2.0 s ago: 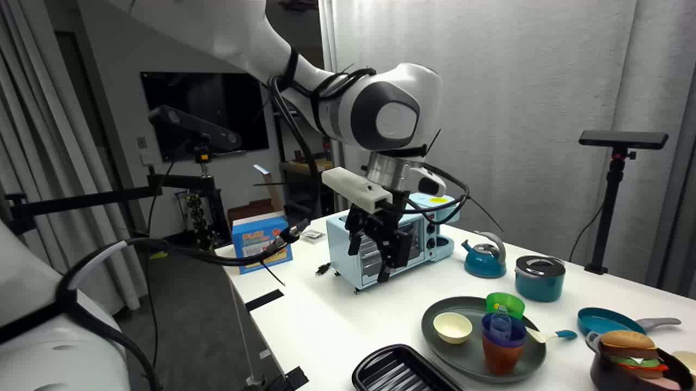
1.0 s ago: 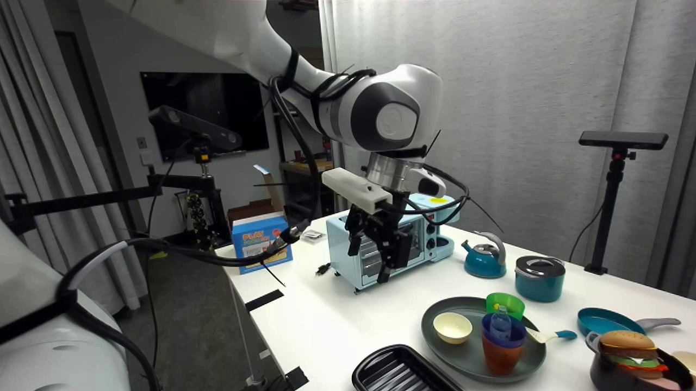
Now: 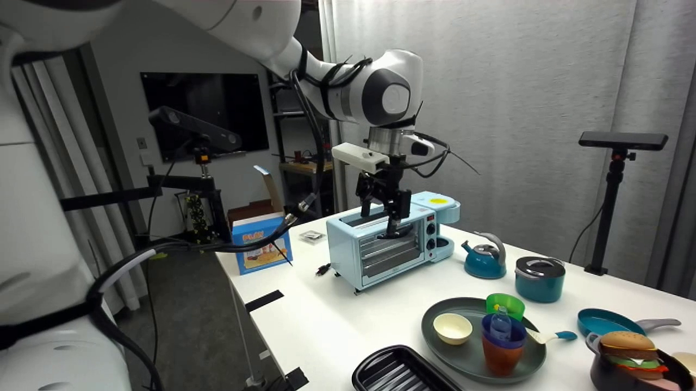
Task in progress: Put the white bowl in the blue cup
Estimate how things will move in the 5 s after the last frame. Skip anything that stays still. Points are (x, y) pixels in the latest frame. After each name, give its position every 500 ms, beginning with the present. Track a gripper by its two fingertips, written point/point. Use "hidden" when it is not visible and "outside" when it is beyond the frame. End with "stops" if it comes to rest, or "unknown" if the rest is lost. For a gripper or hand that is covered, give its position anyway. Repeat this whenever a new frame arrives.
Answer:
gripper: (391, 232)/(367, 217) (399, 223)/(376, 210) (402, 223)/(379, 211) (426, 242)/(403, 227) (433, 274)/(410, 255) (438, 297)/(421, 272) (448, 321)/(434, 292) (451, 329)/(438, 299) (459, 337)/(446, 306) (461, 338)/(447, 306) (460, 343)/(447, 311)

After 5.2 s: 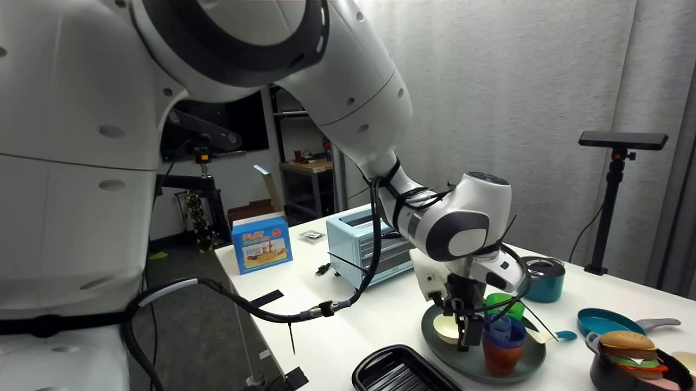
small white bowl: (452, 327) (453, 327) (455, 326) (457, 323) (456, 309) (457, 281) (484, 266) (509, 262) (537, 286) (539, 296) (528, 291)
gripper: (461, 348)/(448, 316) (463, 357)/(450, 325) (461, 356)/(455, 340) (462, 339)/(462, 337) (467, 321)/(466, 320) (471, 286)/(469, 285) (500, 268)/(498, 268) (521, 255)/(519, 255) (556, 279)/(553, 280) (560, 293)/(557, 294) (535, 282)/(533, 282)

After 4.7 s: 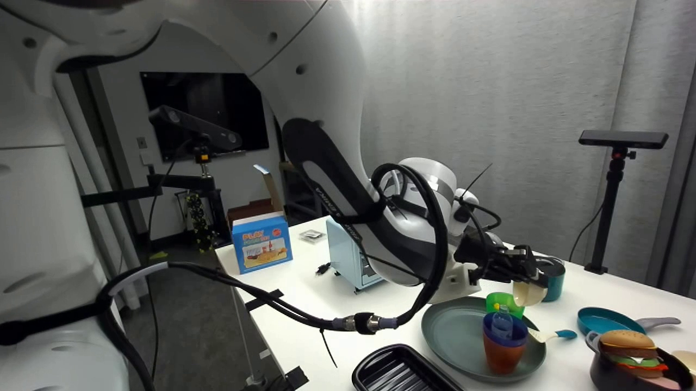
small white bowl: (530, 289) (526, 292) (522, 296) (516, 304) (517, 317) stops
gripper: (544, 283)/(541, 283) (538, 286)/(535, 286) (538, 291)/(536, 291) (525, 303)/(523, 303) (527, 314)/(525, 314) (538, 322)/(516, 320) (546, 325)/(506, 320) (545, 313)/(506, 307) (526, 299)/(488, 287) (500, 301)/(467, 279) (474, 302)/(446, 274)

